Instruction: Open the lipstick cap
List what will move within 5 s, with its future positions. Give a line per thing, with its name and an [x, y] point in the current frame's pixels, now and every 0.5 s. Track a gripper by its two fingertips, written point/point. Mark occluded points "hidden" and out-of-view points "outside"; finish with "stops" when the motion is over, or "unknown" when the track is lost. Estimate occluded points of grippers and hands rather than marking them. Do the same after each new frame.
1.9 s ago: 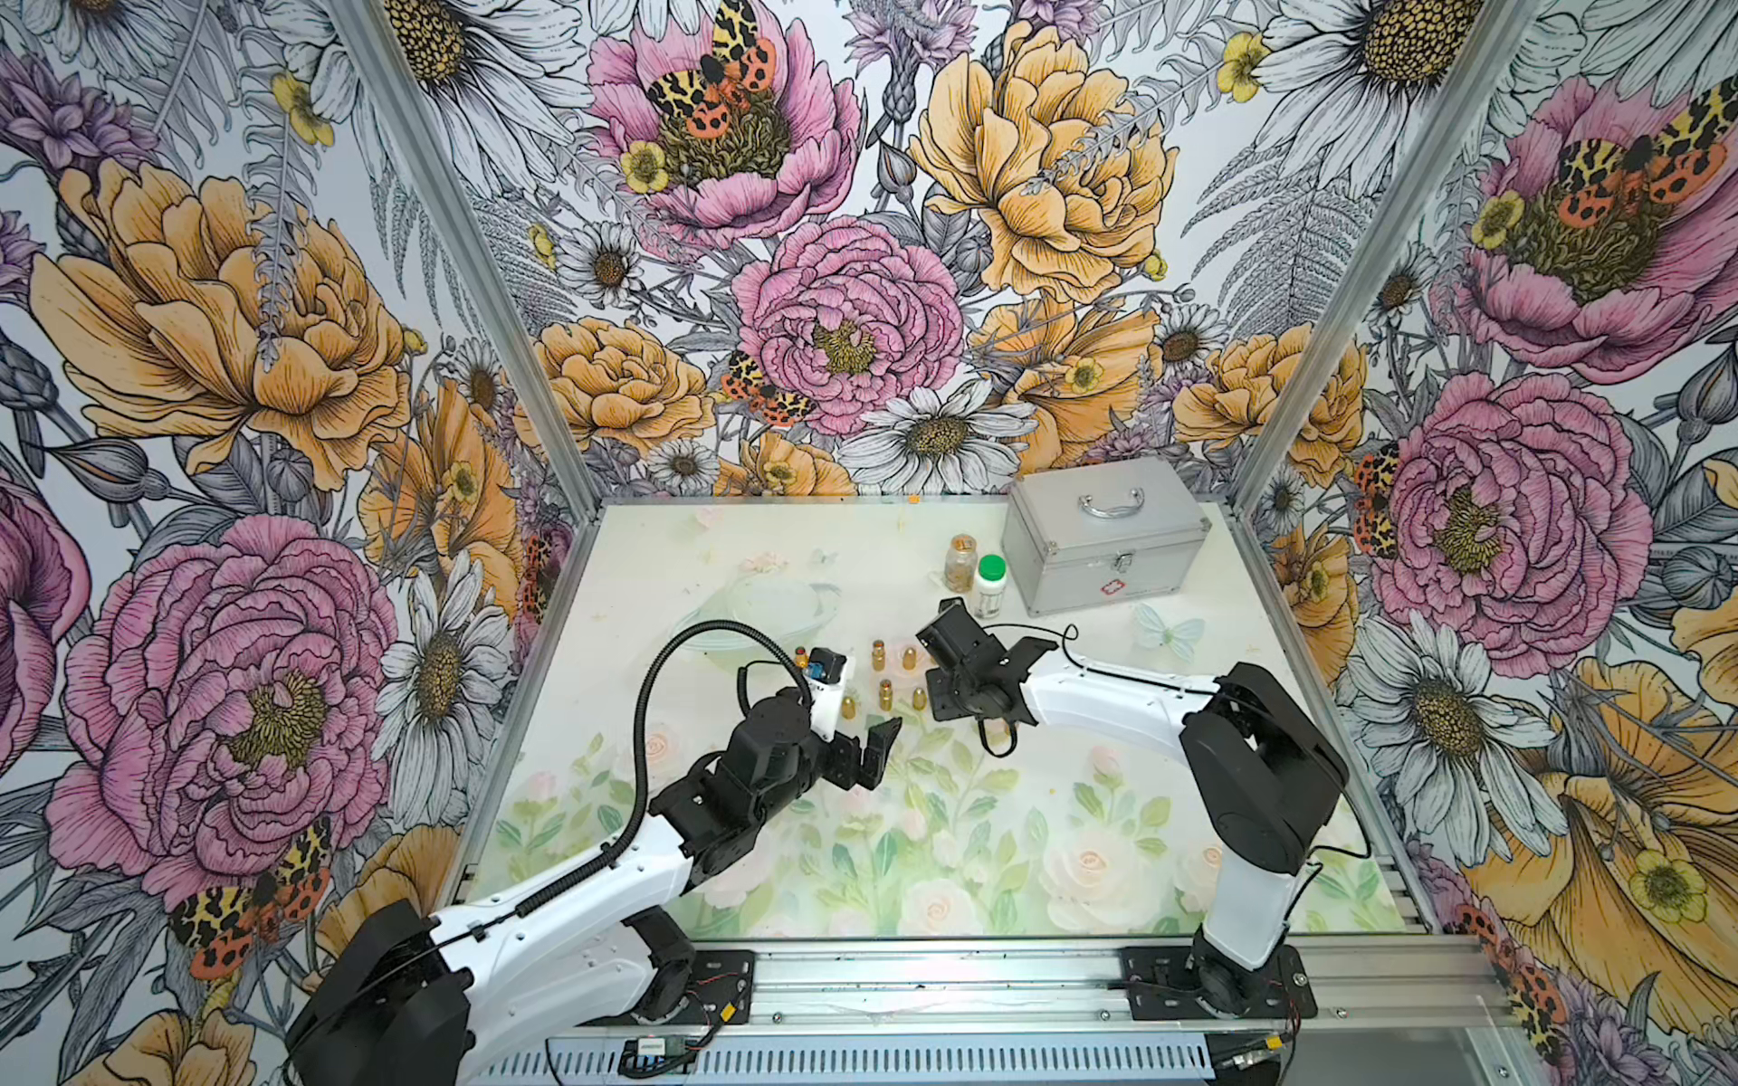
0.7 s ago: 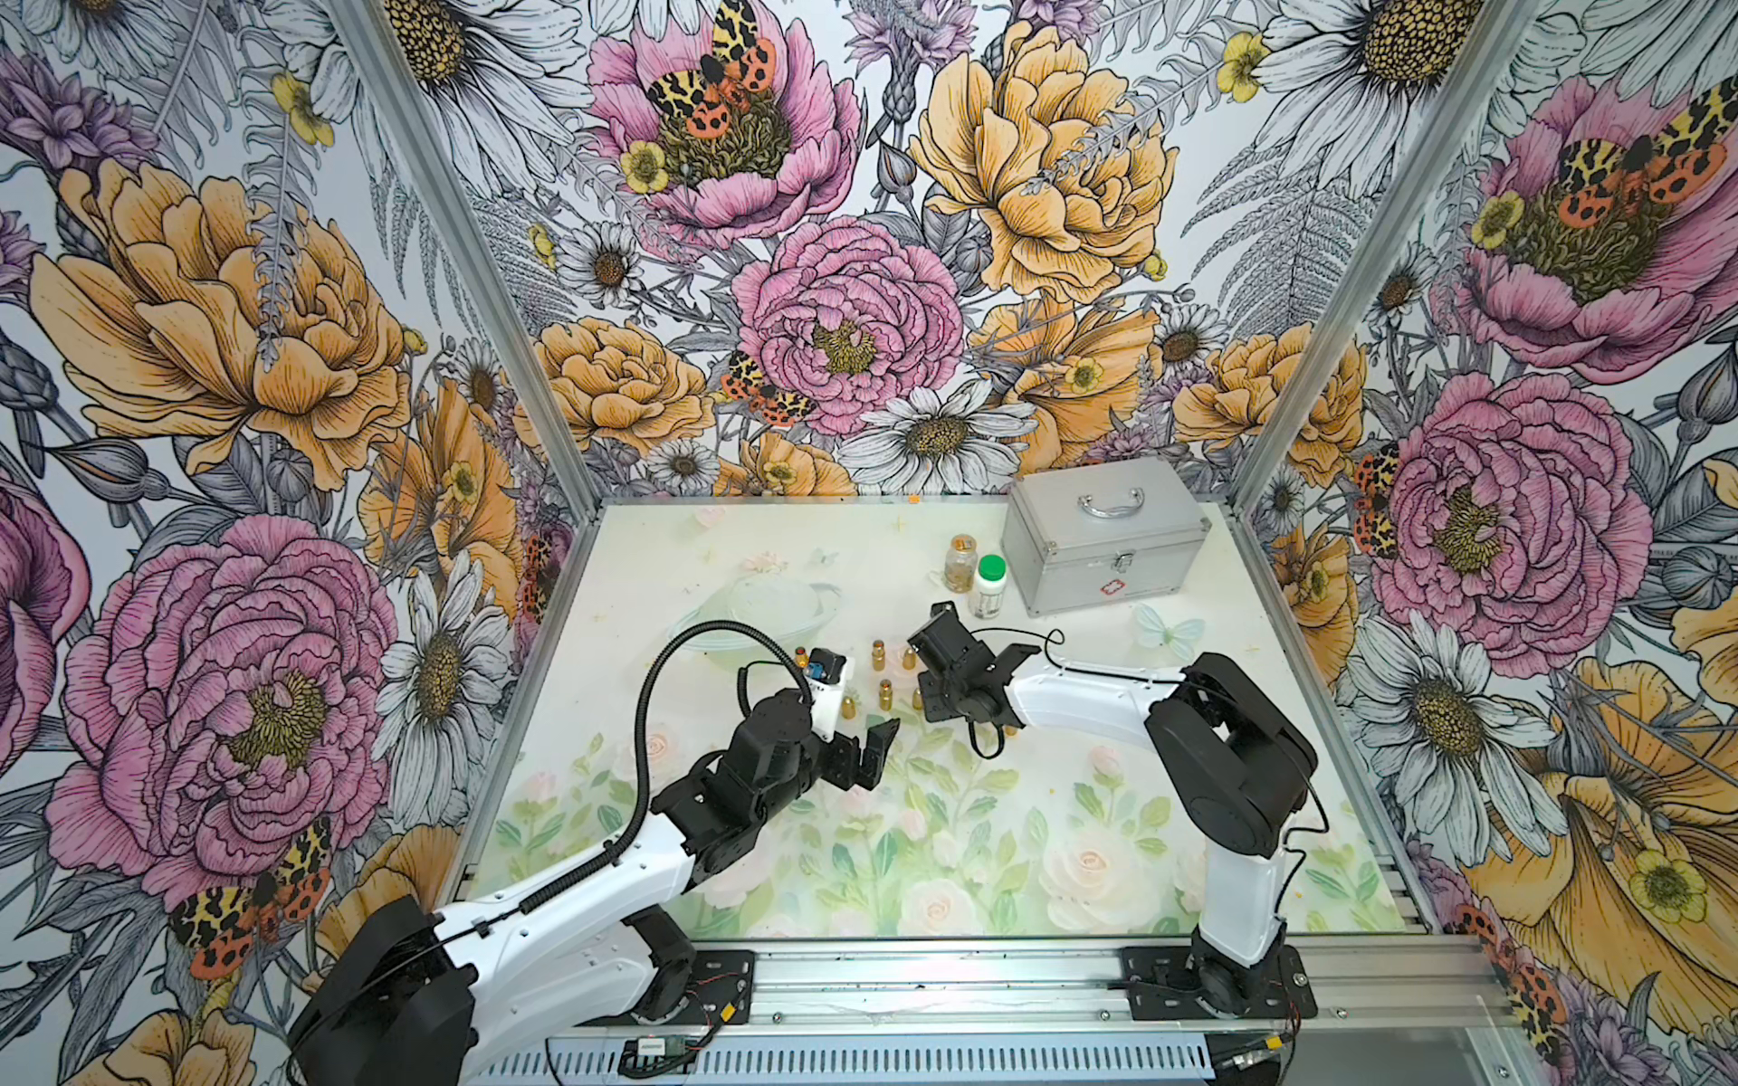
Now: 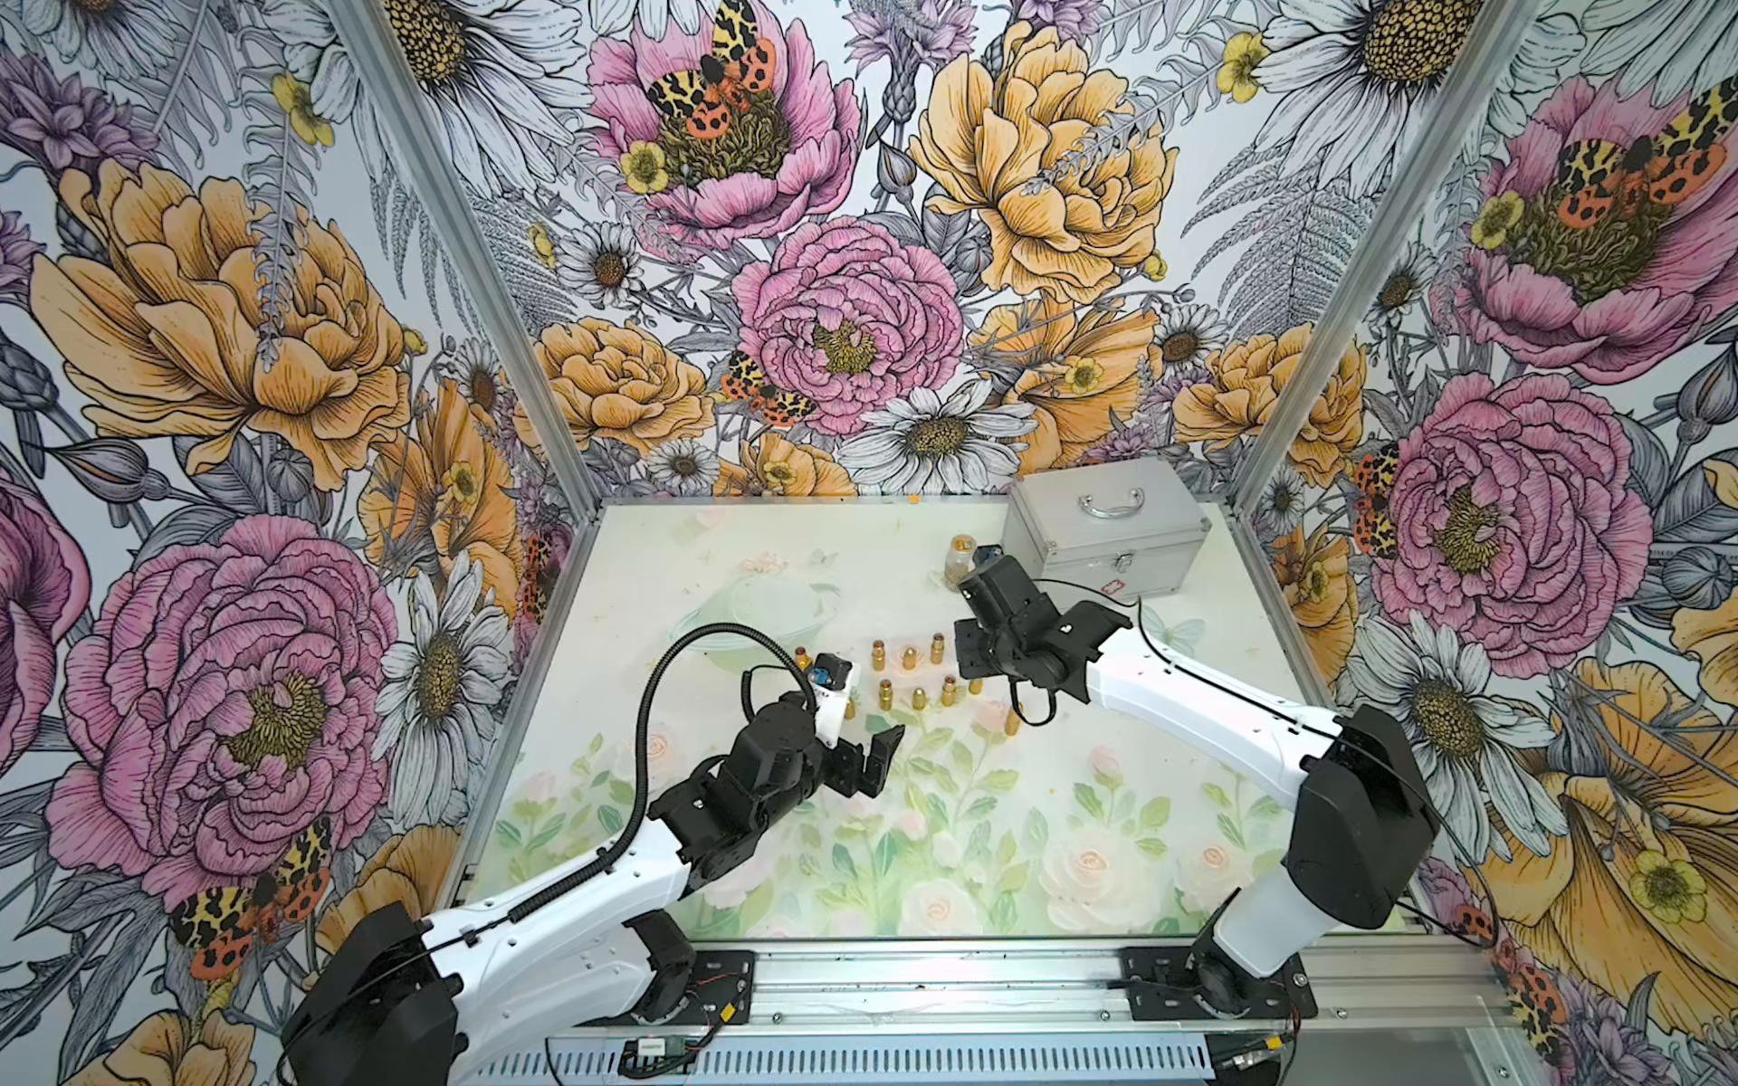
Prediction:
gold lipstick cap: [1010, 717] [1010, 717] hidden hidden hidden hidden [972, 706] [959, 706] [956, 703] stops
gold lipstick tube: [1010, 725] [1010, 725] hidden hidden hidden hidden [964, 717] [950, 717] stops
robot's left gripper: [838, 697]/[902, 730] [873, 708]/[934, 750] [880, 708]/[941, 753] [877, 704]/[939, 748] [874, 700]/[938, 741] [864, 690]/[927, 728] [896, 702]/[938, 740] [936, 714]/[958, 739] [951, 710]/[965, 726] stops
robot's right gripper: [961, 643]/[993, 639] [992, 702]/[1035, 698] [999, 723]/[1028, 721] [1003, 720]/[1022, 718] [1005, 720]/[1019, 718] [1000, 717]/[1013, 716] [968, 704]/[980, 703] [949, 708]/[961, 707] [946, 709]/[956, 709] [941, 697]/[960, 696] [945, 689]/[958, 689]

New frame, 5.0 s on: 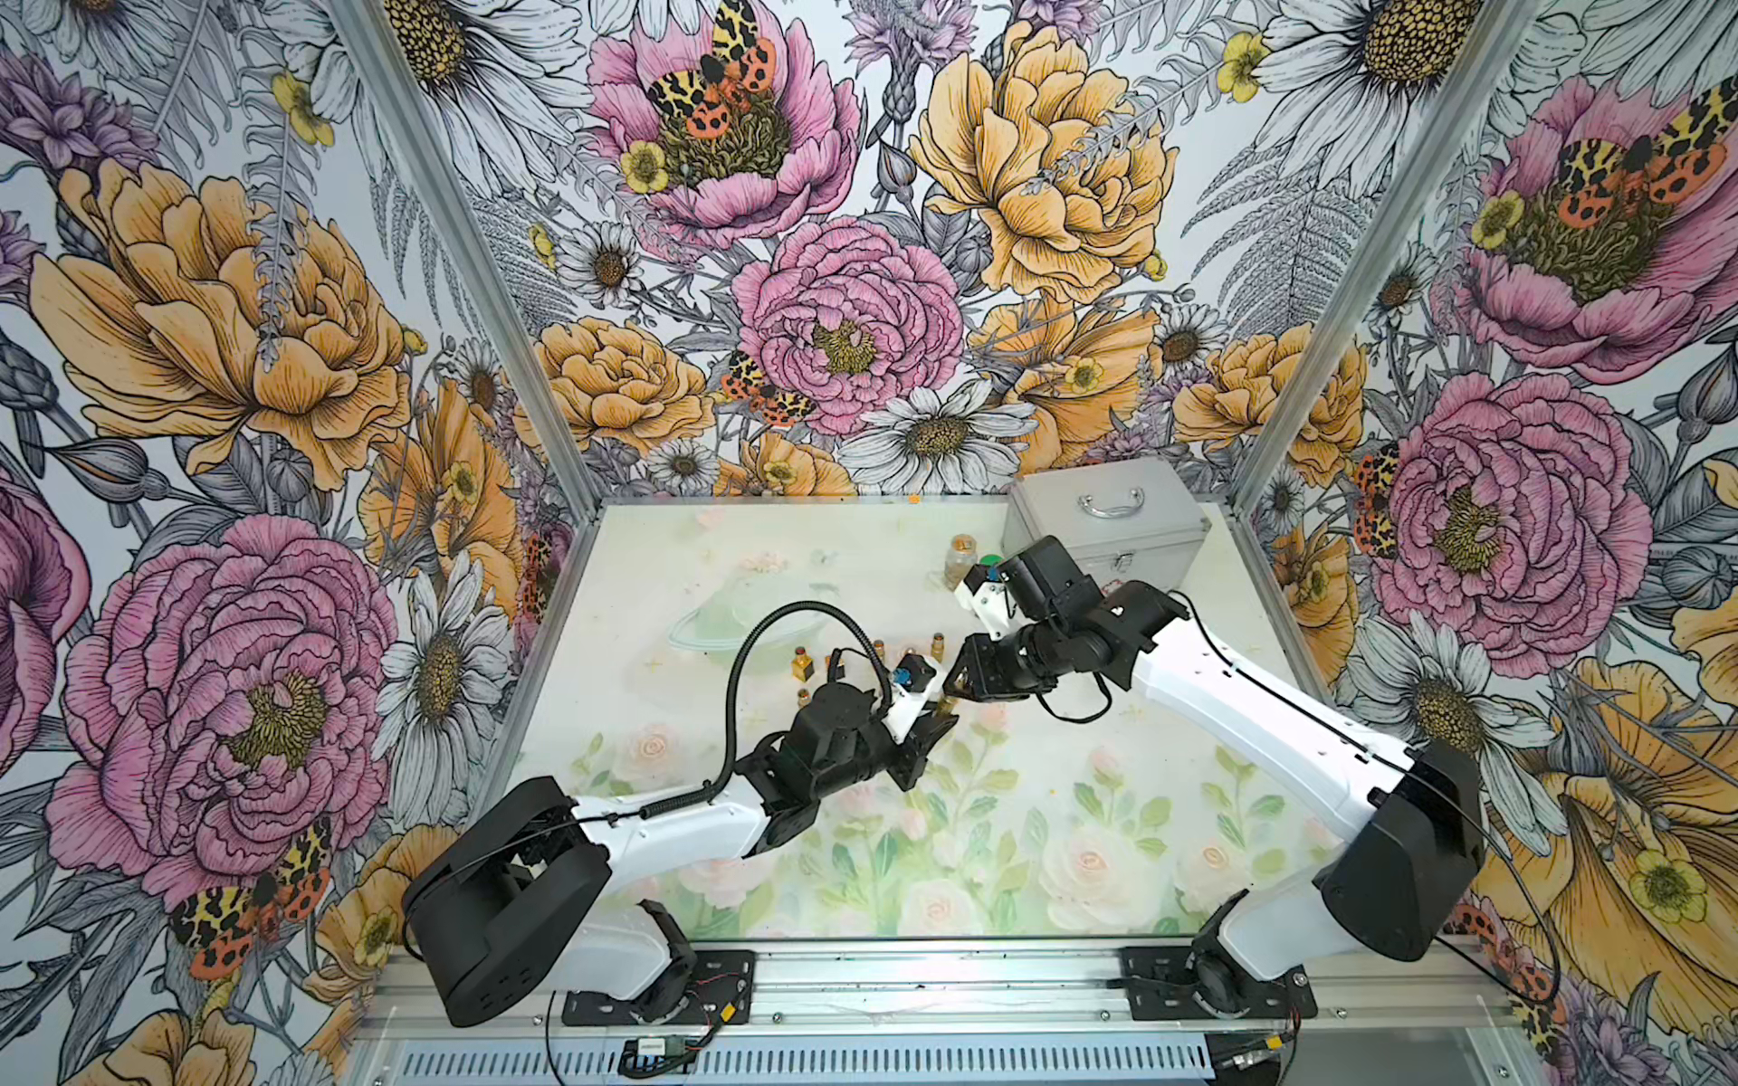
gold lipstick cap: [953, 692] [952, 691] [955, 679] [969, 652] hidden hidden hidden hidden [991, 730] stops
gold lipstick tube: [945, 706] [942, 704] [934, 702] [917, 705] [912, 704] [909, 706] [907, 706] [905, 706] [904, 706] [920, 690] [929, 681]
robot's left gripper: [946, 708]/[956, 719] [941, 708]/[951, 719] [932, 707]/[942, 717] [914, 721]/[924, 731] [911, 718]/[922, 727] [906, 717]/[917, 727] [904, 716]/[915, 725] [900, 716]/[912, 725] [900, 719]/[911, 728] [911, 698]/[922, 708] [919, 695]/[930, 705]
robot's right gripper: [945, 689]/[958, 689] [944, 687]/[955, 686] [946, 670]/[956, 670] [980, 648]/[991, 648] [999, 722]/[1011, 721] [981, 725]/[992, 723] [981, 732]/[994, 730] [979, 731]/[997, 728] [973, 696]/[1004, 691] [930, 693]/[959, 687] [906, 693]/[929, 690]

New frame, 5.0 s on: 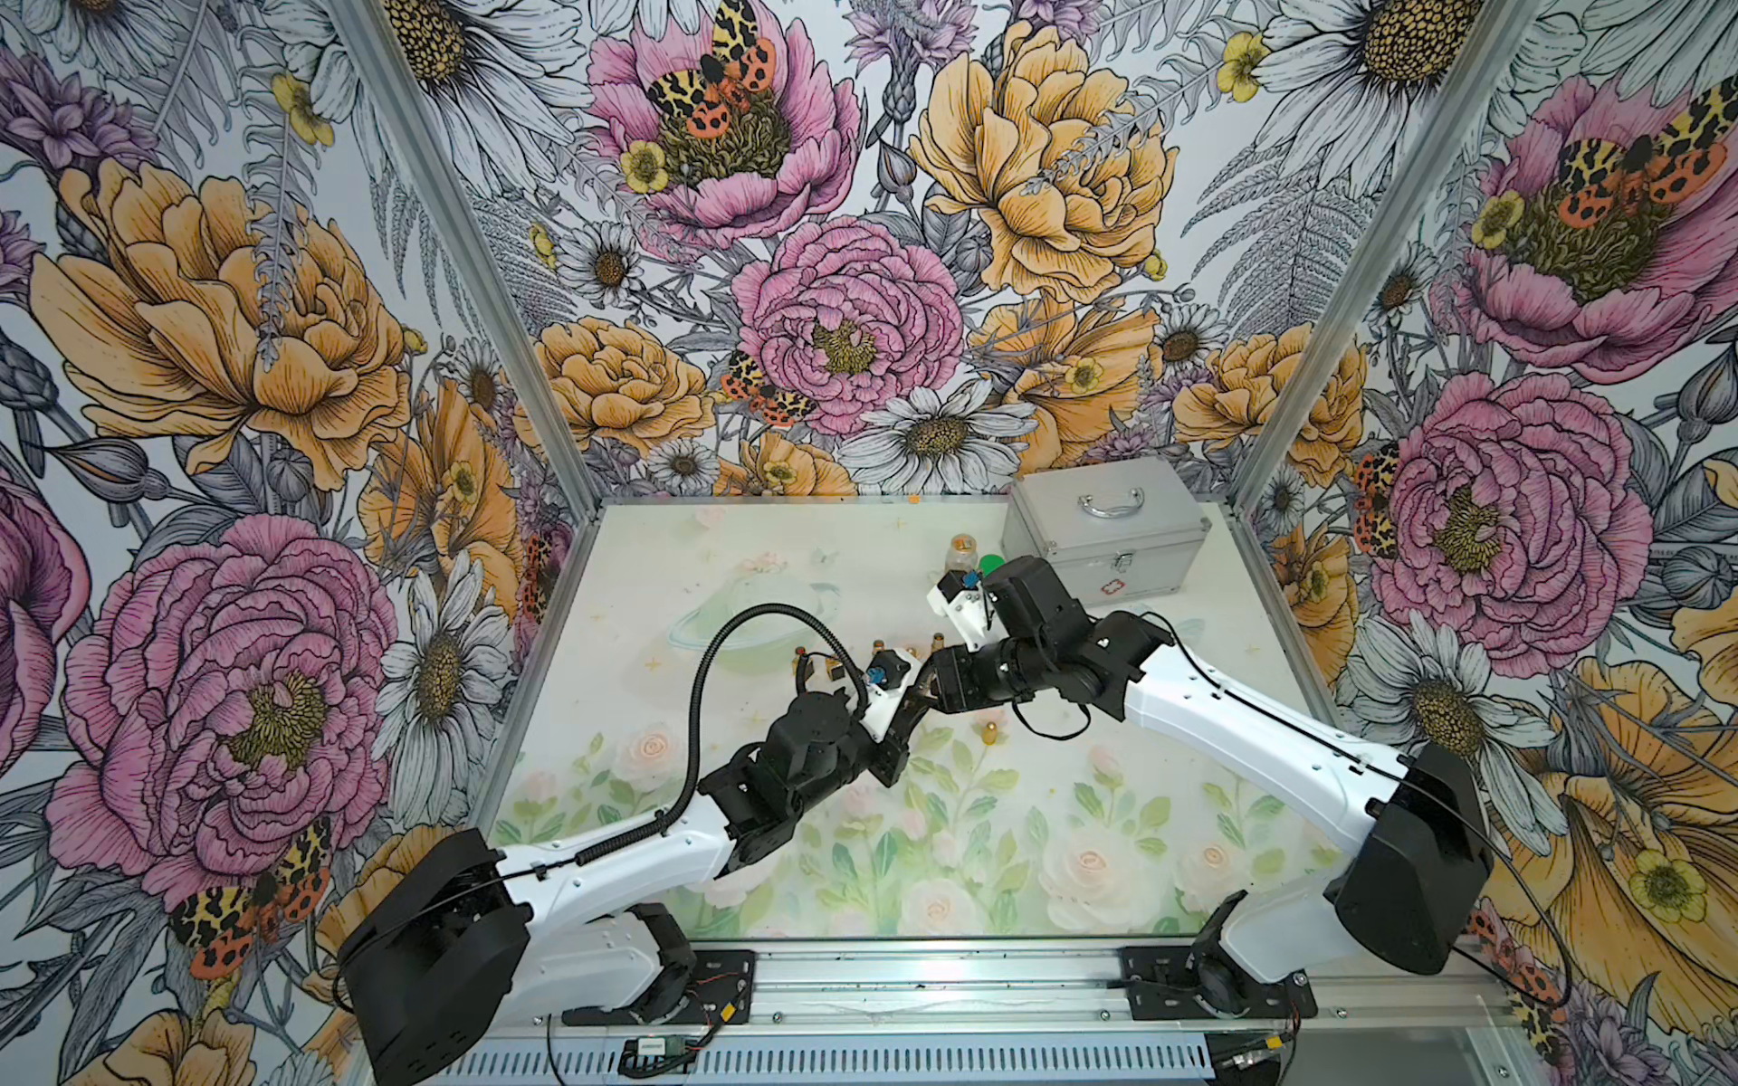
gold lipstick tube: [929, 681] [929, 681] [931, 680] hidden hidden hidden hidden [953, 725] stops
robot's left gripper: [919, 695]/[930, 705] [919, 697]/[931, 707] [911, 689]/[939, 715] [867, 691]/[928, 735] [842, 702]/[905, 736] [836, 701]/[900, 733] [831, 703]/[896, 733] [799, 680]/[870, 700] [589, 653]/[662, 619] [624, 655]/[694, 636] [642, 637]/[711, 623]
robot's right gripper: [906, 693]/[929, 690] [908, 691]/[919, 690] [916, 684]/[926, 683] [951, 682]/[962, 680] [950, 724]/[961, 721] [946, 727]/[958, 724] [943, 728]/[960, 723] [940, 686]/[976, 677] [1133, 587]/[1210, 606] [1184, 645]/[1254, 670] [1147, 629]/[1217, 643]

